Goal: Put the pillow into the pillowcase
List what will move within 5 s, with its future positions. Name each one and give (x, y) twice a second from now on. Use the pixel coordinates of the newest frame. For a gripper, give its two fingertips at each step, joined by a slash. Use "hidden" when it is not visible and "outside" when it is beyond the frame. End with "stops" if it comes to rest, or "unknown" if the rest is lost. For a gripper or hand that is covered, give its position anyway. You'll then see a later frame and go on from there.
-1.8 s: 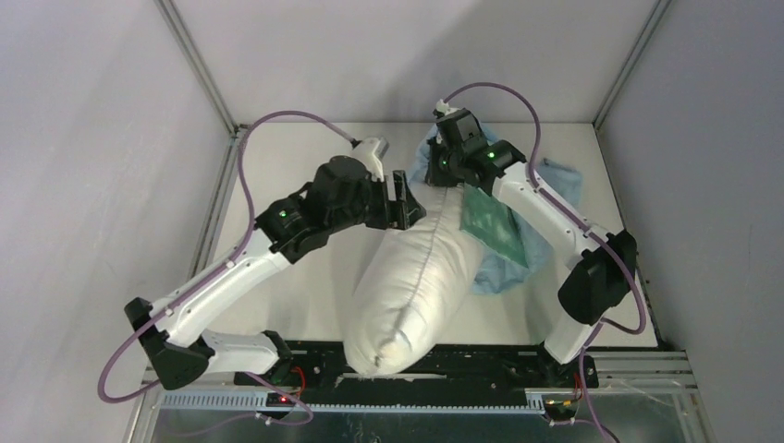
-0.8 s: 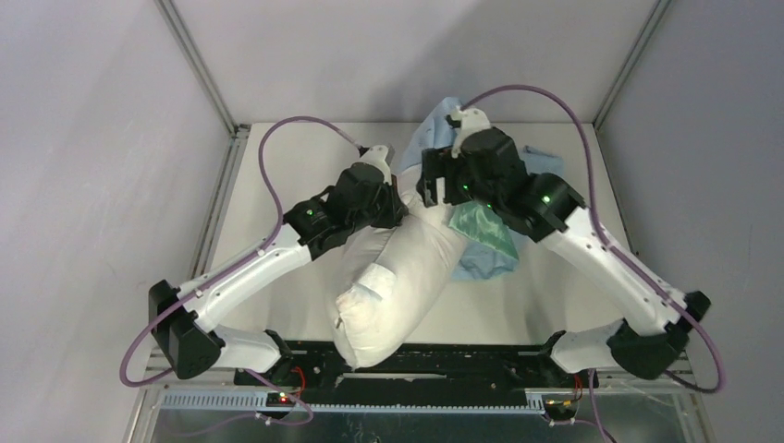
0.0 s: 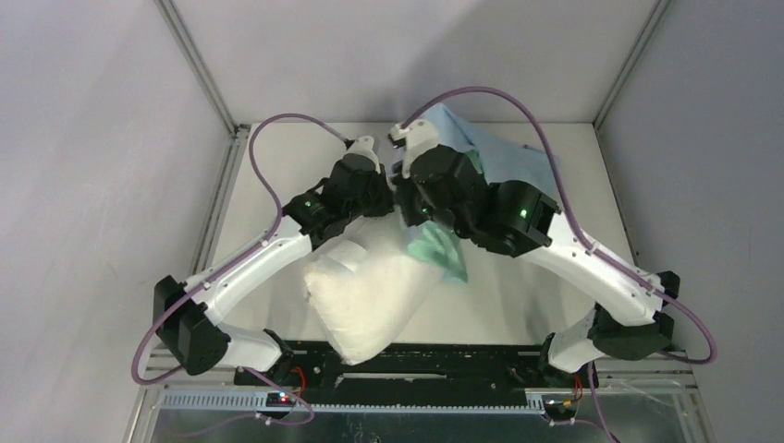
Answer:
white pillow: (382, 262) (385, 246) (376, 235) (371, 228) (378, 223) (390, 214) (393, 213) (393, 213) (395, 210) (424, 230) (406, 252)
blue and green pillowcase: (481, 187) (489, 197) (468, 179) (454, 168) (459, 167) (467, 169) (470, 177) (470, 177) (472, 177) (521, 174) (516, 179)
robot's left gripper: (395, 198)/(395, 198) (378, 168)/(396, 163) (307, 155)/(340, 141) (302, 258)/(328, 240) (329, 243)/(331, 241) (345, 229)/(345, 229) (348, 227)/(348, 227) (347, 227)/(347, 227) (347, 224)/(347, 224) (364, 232)/(371, 230) (325, 223)/(356, 216)
robot's right gripper: (397, 194)/(397, 194) (390, 174)/(411, 170) (399, 189)/(436, 173) (397, 219)/(428, 198) (414, 201)/(414, 201) (378, 213)/(378, 213) (427, 237)/(459, 225) (410, 254)/(439, 238) (430, 226)/(430, 226) (405, 143)/(405, 143) (400, 169)/(400, 169)

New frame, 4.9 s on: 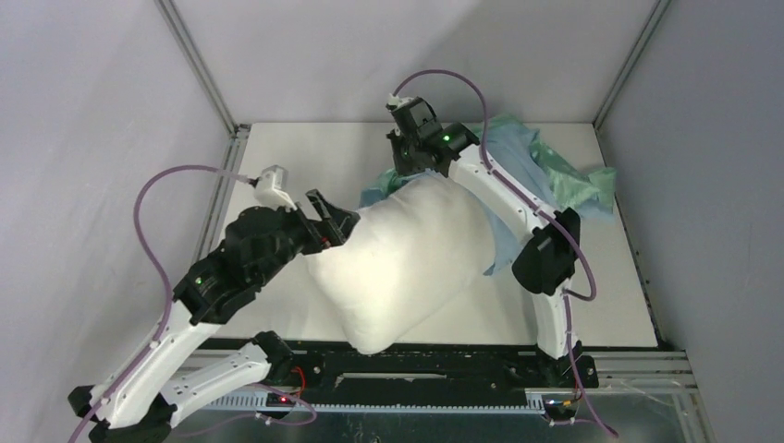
white pillow: (408, 255) (387, 234) (385, 235) (389, 225) (402, 219) (406, 213) (407, 212) (409, 214) (425, 218) (427, 237) (421, 256)
blue and green pillowcase: (518, 180) (496, 175) (498, 174) (501, 169) (503, 167) (496, 169) (494, 170) (497, 170) (523, 173) (507, 173) (474, 172)
robot's left gripper: (328, 222)/(359, 215) (324, 234)/(356, 225) (303, 251)/(331, 234) (326, 240)/(339, 230) (350, 220)/(350, 220) (346, 210)/(346, 210) (345, 211)/(345, 211) (343, 212)/(343, 212) (362, 214)/(362, 214) (358, 224)/(390, 218) (360, 233)/(389, 231)
robot's right gripper: (399, 169)/(399, 169) (394, 152)/(422, 142) (424, 169)/(447, 157) (446, 157)/(450, 155) (393, 188)/(393, 188) (447, 215)/(475, 209) (472, 247)/(496, 246) (464, 226)/(464, 226) (436, 203)/(436, 203) (403, 171)/(403, 171) (386, 177)/(396, 174)

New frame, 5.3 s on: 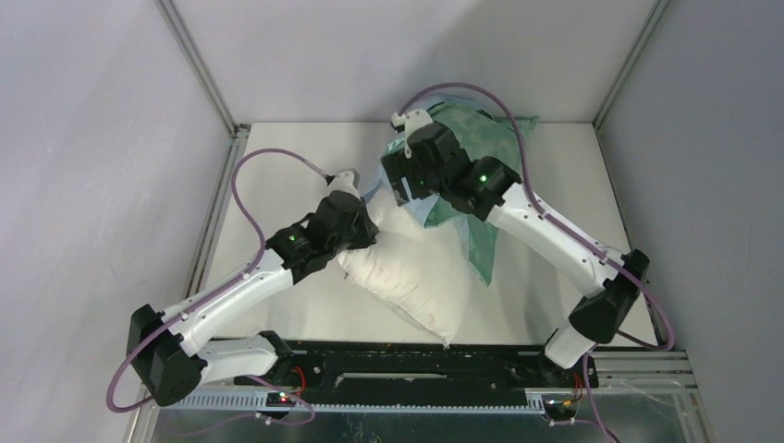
white pillow: (421, 253) (415, 244) (408, 232) (403, 213) (391, 212) (392, 212) (398, 205) (418, 202) (423, 223) (415, 231) (411, 221)
blue and green pillowcase: (468, 173) (460, 172) (454, 170) (447, 161) (437, 158) (437, 158) (446, 155) (480, 147) (493, 155) (485, 165) (484, 163)
robot's left gripper: (375, 228)/(375, 228) (370, 224)/(370, 224) (364, 204)/(364, 204) (351, 178)/(353, 176) (312, 169)/(335, 156) (329, 236)/(355, 226) (366, 256)/(384, 246) (399, 229)/(399, 229) (380, 234)/(400, 230) (369, 239)/(402, 244) (374, 208)/(374, 208)
robot's right gripper: (395, 188)/(425, 173) (413, 202)/(415, 201) (359, 219)/(361, 218) (429, 227)/(462, 215) (423, 248)/(452, 233) (433, 243)/(442, 238) (427, 233)/(427, 233) (397, 200)/(397, 200) (383, 151)/(383, 151) (362, 179)/(362, 179) (363, 165)/(378, 159)

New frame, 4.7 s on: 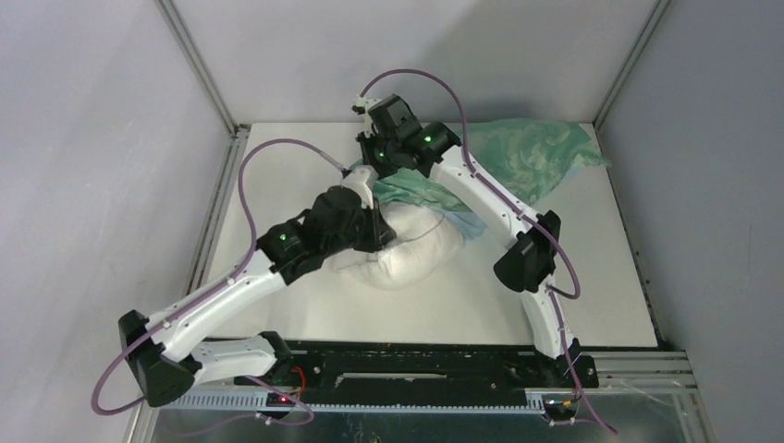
white pillow: (415, 230) (407, 212) (400, 194) (395, 197) (399, 211) (412, 252) (402, 257) (406, 255) (407, 247) (403, 239) (403, 239)
blue and green pillowcase: (485, 165) (482, 160) (479, 155) (479, 143) (489, 149) (508, 198) (497, 208) (495, 209) (507, 202) stops
robot's left gripper: (392, 232)/(393, 233) (362, 194)/(362, 194) (361, 190)/(361, 190) (359, 187)/(359, 187) (350, 183)/(350, 183) (342, 222)/(354, 209) (301, 225)/(326, 208) (337, 257)/(360, 244) (361, 228)/(361, 228) (363, 219)/(363, 219) (363, 220)/(363, 220)
robot's right gripper: (365, 175)/(365, 175) (377, 181)/(409, 165) (441, 231)/(460, 227) (438, 208)/(448, 206) (441, 162)/(442, 162) (425, 198)/(441, 192) (415, 210)/(444, 200) (427, 208)/(439, 204) (388, 239)/(389, 239) (421, 264)/(450, 251) (405, 249)/(440, 234)

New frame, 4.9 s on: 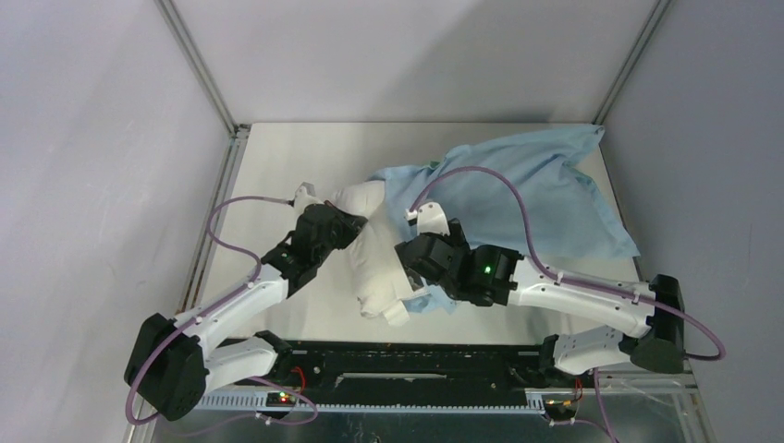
white pillow: (403, 239) (403, 241) (405, 229) (408, 208) (414, 195) (409, 209) (414, 198) (423, 138) (430, 83) (451, 109) (439, 148)
blue and green pillowcase: (510, 208) (511, 208) (503, 212) (492, 217) (489, 215) (499, 215) (502, 208) (440, 186) (387, 173) (472, 182) (514, 204)
robot's left gripper: (363, 219)/(363, 219) (360, 223)/(361, 222) (308, 219)/(321, 200) (352, 235)/(367, 218) (392, 233)/(406, 220) (401, 217)/(401, 217) (396, 221)/(396, 221) (382, 123)/(382, 123) outside (409, 67)/(409, 67) (385, 65)/(385, 65)
robot's right gripper: (414, 265)/(447, 249) (384, 243)/(417, 224) (410, 221)/(410, 221) (438, 181)/(438, 181) (446, 174)/(447, 174) (438, 188)/(464, 182) (457, 196)/(463, 195) (497, 112)/(497, 112) (488, 80)/(488, 80) (524, 61)/(524, 61) (477, 115)/(477, 115)

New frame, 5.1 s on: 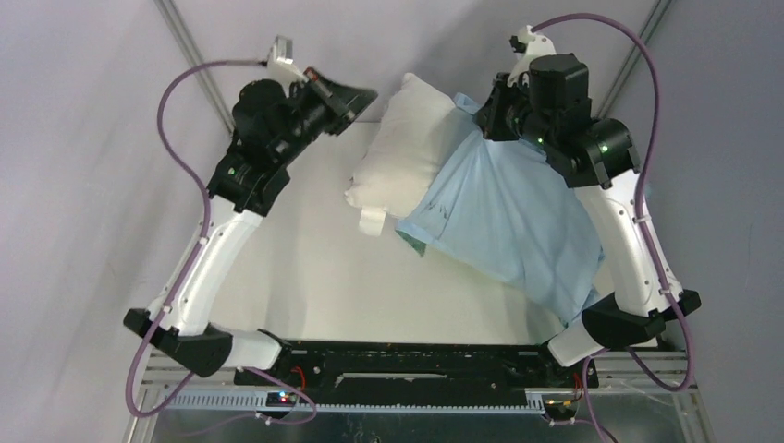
white pillow: (432, 154) (446, 171) (447, 183) (446, 188) (443, 183) (436, 181) (431, 181) (433, 179) (460, 124) (447, 101) (446, 80)
blue and green pillowcase: (514, 209) (531, 214) (530, 215) (529, 215) (525, 222) (518, 228) (514, 229) (514, 228) (472, 207) (407, 210) (398, 202)
robot's left gripper: (373, 91)/(373, 91) (338, 159)/(347, 147) (385, 200)/(399, 187) (381, 223)/(399, 212) (405, 214)/(405, 214) (393, 190)/(393, 190) (393, 189)/(393, 189) (391, 189)/(391, 189) (398, 128)/(398, 128) (352, 37)/(352, 37) (374, 9)/(374, 9)
robot's right gripper: (478, 115)/(478, 115) (520, 108)/(520, 108) (522, 110)/(522, 110) (522, 111)/(522, 111) (507, 122)/(508, 122) (472, 166)/(501, 164) (481, 187)/(507, 182) (489, 184)/(493, 183) (515, 116)/(515, 116) (517, 74)/(517, 74) (526, 69)/(526, 69)

